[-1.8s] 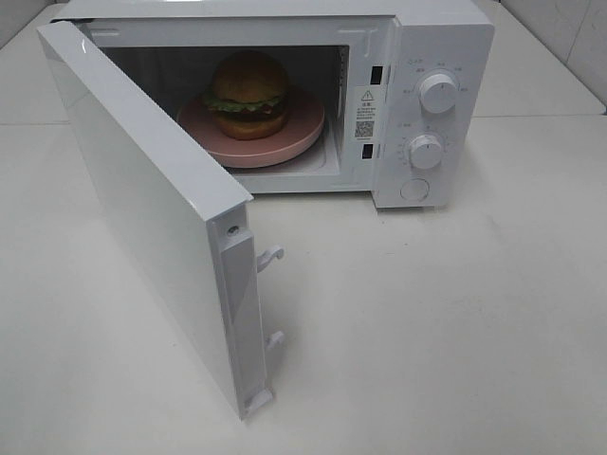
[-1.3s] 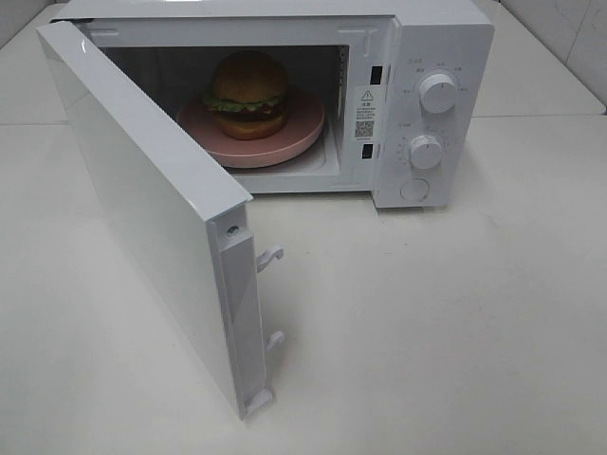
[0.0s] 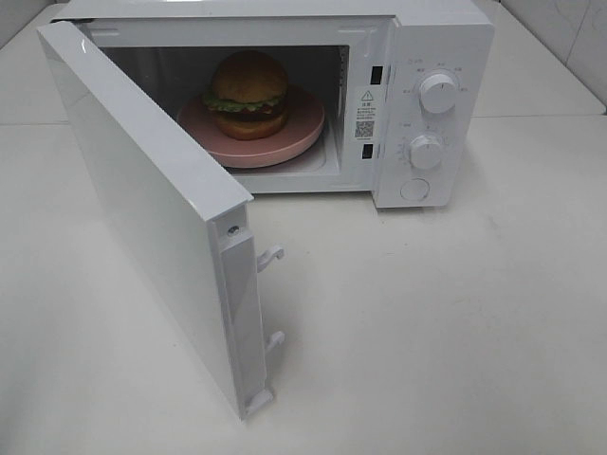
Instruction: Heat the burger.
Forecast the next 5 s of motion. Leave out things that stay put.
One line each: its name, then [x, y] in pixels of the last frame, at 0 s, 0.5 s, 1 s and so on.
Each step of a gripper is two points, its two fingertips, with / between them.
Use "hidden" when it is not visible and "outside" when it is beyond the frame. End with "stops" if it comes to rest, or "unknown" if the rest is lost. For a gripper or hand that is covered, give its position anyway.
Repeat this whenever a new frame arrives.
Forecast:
white microwave door: [154, 203] [154, 203] [154, 203] [154, 203] [156, 202] [184, 183] [223, 147] [229, 128] [229, 125] stops
left gripper: outside outside outside outside outside [128, 133]/[126, 121] [201, 126]/[199, 114] [258, 114]/[256, 102] [308, 108]/[308, 96] [356, 106]/[357, 96] [385, 100]/[387, 90]

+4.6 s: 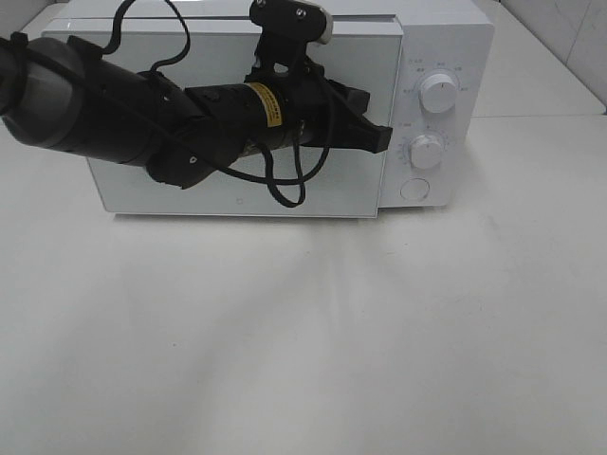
left gripper: [366, 106]/[367, 96] [390, 99]/[392, 89] [398, 105]/[402, 94] [401, 140]/[407, 129] [372, 267]/[381, 261] [314, 301]/[323, 295] outside outside outside outside outside

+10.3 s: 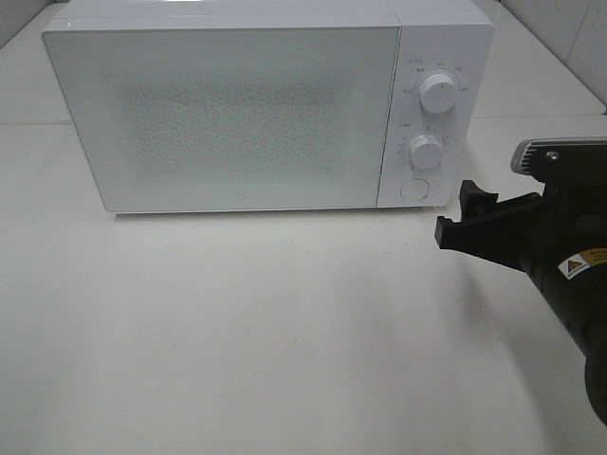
right gripper: [468, 188]/[551, 191] [441, 160]/[525, 163] [402, 162]/[480, 164] [403, 147]/[473, 150] [396, 143]/[461, 146] [396, 145]/[455, 147] [397, 147]/[450, 149] [406, 146]/[444, 151] [417, 139]/[436, 160] [430, 136]/[424, 168] [433, 137]/[420, 167]

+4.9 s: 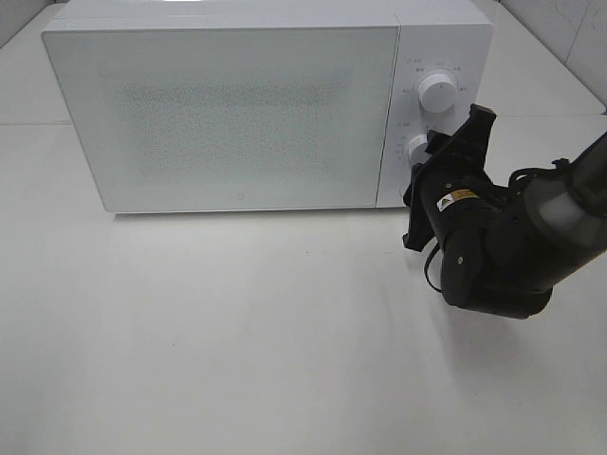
right gripper: [433, 137]/[420, 167] [433, 137]/[420, 167] [432, 137]/[418, 168] [424, 132]/[406, 174] [421, 132]/[402, 182] [429, 125]/[416, 187] [422, 75]/[428, 151] [402, 100]/[415, 143] [420, 142]/[426, 163] [486, 216]/[491, 231] outside

